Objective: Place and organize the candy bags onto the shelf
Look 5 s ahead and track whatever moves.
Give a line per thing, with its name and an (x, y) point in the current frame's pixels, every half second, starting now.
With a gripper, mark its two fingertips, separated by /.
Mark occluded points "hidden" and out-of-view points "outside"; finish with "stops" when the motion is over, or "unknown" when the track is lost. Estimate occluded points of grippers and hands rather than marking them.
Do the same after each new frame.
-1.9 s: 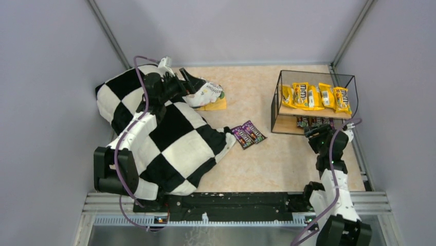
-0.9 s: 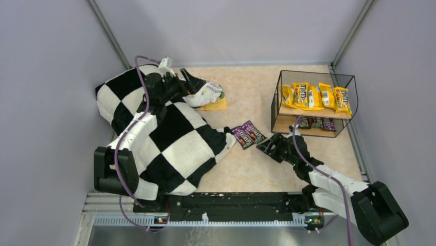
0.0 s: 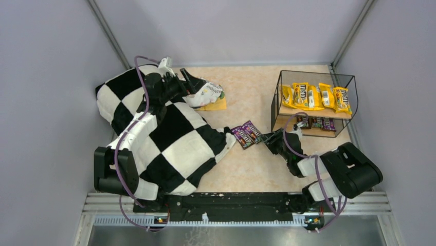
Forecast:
purple candy bag: (253, 132) (253, 133) (275, 143) (285, 137) (287, 128) (289, 124) (289, 125) (289, 125) (291, 123) (291, 120) (291, 119)
robot's right gripper: (261, 135)/(264, 139) (262, 137)/(262, 137) (278, 140)/(278, 140) (290, 134)/(290, 134) (291, 124)/(291, 124) (294, 121)/(294, 121) (296, 130)/(296, 130) (296, 134)/(296, 134) (296, 132)/(296, 132) (295, 127)/(295, 127) (294, 124)/(294, 126)

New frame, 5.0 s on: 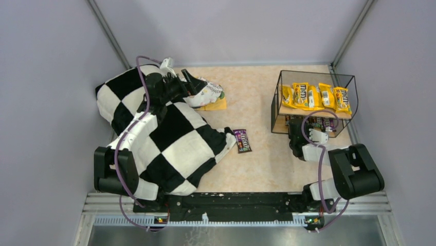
purple candy bag: (242, 141) (242, 141) (242, 141) (242, 141) (241, 139) (241, 138) (252, 139) (277, 141) (280, 134) (277, 129) (278, 127)
robot's right gripper: (294, 124)/(294, 126) (292, 127)/(295, 136) (259, 150)/(268, 154) (248, 147)/(254, 154) (248, 143)/(250, 149) (248, 146)/(248, 146) (260, 142)/(260, 142) (279, 144)/(279, 144) (282, 133)/(282, 133) (281, 128)/(281, 128) (281, 127)/(281, 127)

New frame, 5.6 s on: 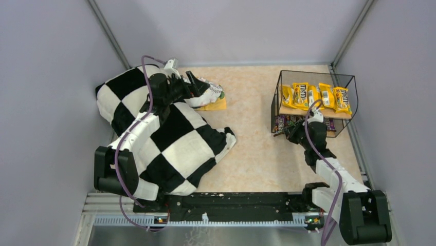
robot's left gripper: (196, 86)/(209, 85) (196, 86)/(209, 85) (196, 86)/(209, 85) (196, 86)/(209, 85) (197, 86)/(209, 85) (197, 86)/(210, 85) (197, 86)/(210, 85) (197, 86)/(209, 85) (196, 86)/(209, 84) (195, 83)/(209, 83) (156, 66)/(179, 79)
robot's right gripper: (284, 129)/(284, 129) (285, 125)/(285, 125) (285, 123)/(285, 123) (282, 122)/(283, 122) (281, 119)/(288, 124) (281, 127)/(286, 133) (281, 129)/(282, 130) (282, 125)/(282, 126) (282, 126)/(287, 131) (279, 129)/(292, 132) (312, 102)/(333, 97)

